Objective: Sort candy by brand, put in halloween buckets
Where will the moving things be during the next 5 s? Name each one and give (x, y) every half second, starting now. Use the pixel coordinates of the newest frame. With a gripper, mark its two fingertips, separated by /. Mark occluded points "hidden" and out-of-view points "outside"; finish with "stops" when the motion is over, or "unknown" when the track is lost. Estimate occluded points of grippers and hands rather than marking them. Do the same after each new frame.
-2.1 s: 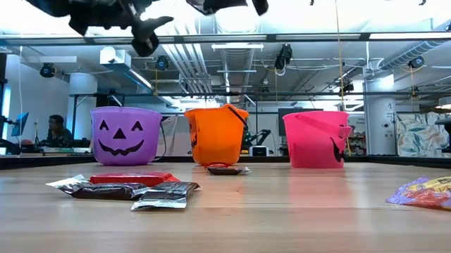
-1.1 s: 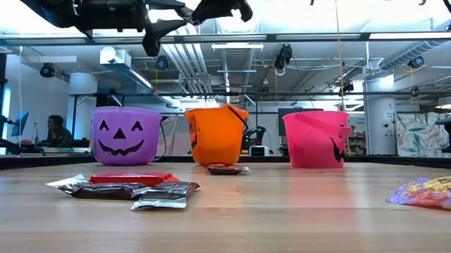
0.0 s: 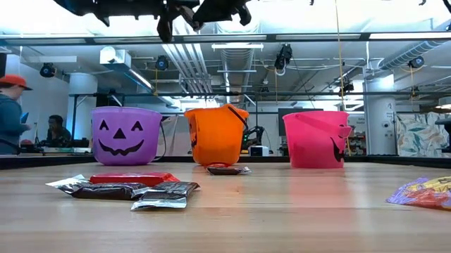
brown chocolate bar: (189, 18) (188, 21) (172, 133) (166, 164) (166, 164) (166, 164) (166, 164) (166, 164) (166, 164) (163, 165) (146, 166)
robot's left gripper: (199, 0)/(199, 0) outside (191, 22)/(191, 22) (147, 88)/(147, 88) (177, 129)/(177, 129) (181, 128)/(181, 128) (187, 103)/(187, 103) (162, 131)/(162, 131) (170, 151)/(170, 151) (173, 154)/(173, 154) (171, 163)/(171, 163)
robot's right gripper: (195, 20)/(197, 21) (195, 24)/(199, 26) (206, 42)/(206, 42) (227, 54)/(228, 54) (230, 58)/(230, 58) (230, 58)/(230, 58) (232, 65)/(233, 65) (229, 78)/(229, 78) stops

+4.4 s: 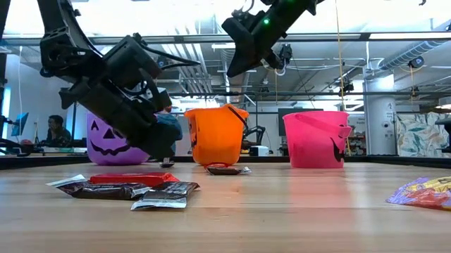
brown chocolate bar: (166, 164) (149, 166) (132, 167) (125, 167) (124, 167) (124, 167) (123, 167) (127, 145) (134, 97) (128, 82) (118, 98)
robot's left gripper: (173, 155)/(173, 155) (171, 160)/(171, 160) (139, 169)/(139, 169) (129, 113)/(129, 113) (108, 137)/(108, 137) (130, 146)/(125, 147) (135, 169)/(107, 175) (126, 177)/(125, 177) (148, 83)/(147, 83) (128, 85)/(129, 85) (123, 104)/(124, 104)
robot's right gripper: (229, 77)/(229, 77) (229, 77)/(229, 77) (230, 78)/(230, 78) (230, 78)/(230, 78) (236, 75)/(237, 75) (236, 73)/(236, 73) (236, 73)/(237, 73) (237, 73)/(237, 73) (238, 75)/(239, 75) (240, 56)/(240, 56) (249, 66)/(249, 66)

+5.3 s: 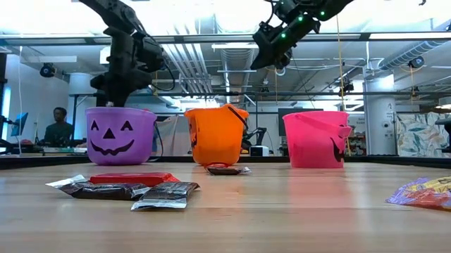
red candy bar: (217, 167) (217, 167) (217, 167) (217, 167) (217, 167) (217, 167) (220, 167) (223, 165) (212, 158) (202, 151) (202, 86)
robot's left gripper: (117, 114)/(117, 114) (113, 113)/(118, 113) (148, 79)/(151, 76) (159, 34)/(160, 27) (152, 28)/(153, 20) (151, 29)/(152, 21) (149, 31)/(151, 24) (150, 33)/(152, 25) (146, 39)/(148, 32) (135, 44)/(135, 36) (135, 43)/(135, 36)
robot's right gripper: (251, 70)/(251, 70) (250, 69)/(250, 69) (238, 56)/(238, 57) (230, 73)/(230, 73) (213, 132)/(216, 133) (203, 164)/(222, 164) (211, 167)/(228, 166) (215, 163)/(231, 162) (216, 186)/(225, 185) (204, 162)/(208, 162) (194, 72)/(197, 74)

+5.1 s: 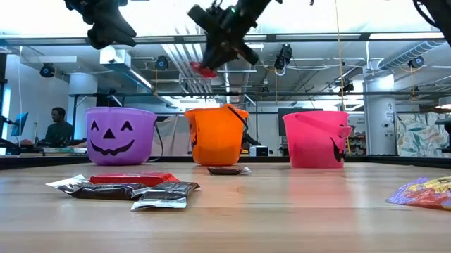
red candy bar: (203, 70) (217, 100) hidden hidden hidden hidden hidden hidden hidden hidden hidden
brown chocolate bar: (228, 171) (228, 171) (228, 171) (228, 171) (228, 171) (226, 171) (215, 152) (180, 86) (157, 22) (157, 10) (161, 36)
robot's left gripper: (135, 43)/(135, 36) (135, 44)/(136, 36) (129, 44)/(129, 36) (136, 46)/(137, 39) (137, 48)/(138, 41) (140, 50)/(141, 44) (140, 51)/(141, 44) (140, 43)/(138, 36) (137, 23)/(127, 9) (153, 16)/(146, 4) (152, 17)/(152, 16)
robot's right gripper: (203, 70)/(206, 72) (216, 95)/(223, 98) (215, 70)/(224, 78) (242, 94)/(239, 99) (229, 148)/(231, 148) (228, 182)/(232, 179) (225, 171)/(225, 171) (182, 91)/(182, 91) (157, 9)/(157, 9) outside (159, 8)/(159, 8)

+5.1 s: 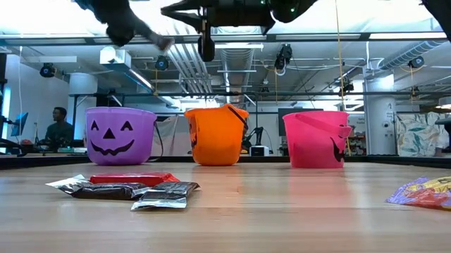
yellow and purple candy pouch: (426, 193) (426, 193) (426, 193) (426, 193) (426, 193) (427, 186) (425, 188) (303, 79) (295, 68) (314, 110) hidden
robot's left gripper: (151, 31)/(150, 31) (132, 74)/(132, 74) (114, 114)/(119, 113) (115, 98)/(120, 95) (111, 66)/(116, 62) (110, 63)/(115, 58) (111, 63)/(116, 58) (111, 65)/(116, 61) (111, 65)/(116, 61) (111, 65)/(116, 61) (118, 51)/(119, 42)
robot's right gripper: (162, 11)/(162, 11) (181, 24)/(181, 25) (219, 48)/(219, 48) (311, 42)/(312, 44) outside outside outside (313, 90)/(313, 90) (303, 72)/(303, 72) (321, 109)/(323, 108) (310, 95)/(320, 95)

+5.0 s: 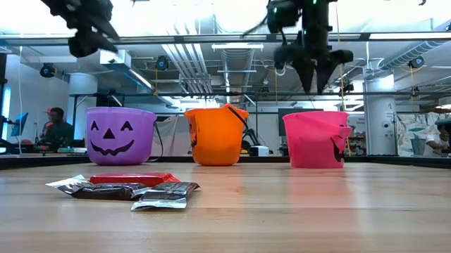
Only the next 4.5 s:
red candy bar: (134, 180) (134, 180) (134, 180) (134, 180) (141, 179) (154, 162) (179, 122) (204, 82) hidden hidden
robot's left gripper: (118, 51)/(119, 42) (118, 2)/outside (118, 62)/(113, 47) (137, 154)/(118, 158) (143, 183)/(131, 192) (152, 182)/(148, 186) (180, 82)/(180, 81) (206, 80)/(208, 78) (211, 96)/(213, 95) (202, 83)/(204, 76)
robot's right gripper: (310, 95)/(320, 95) (292, 78)/(303, 81) (292, 66)/(300, 70) (294, 59)/(302, 64) stops

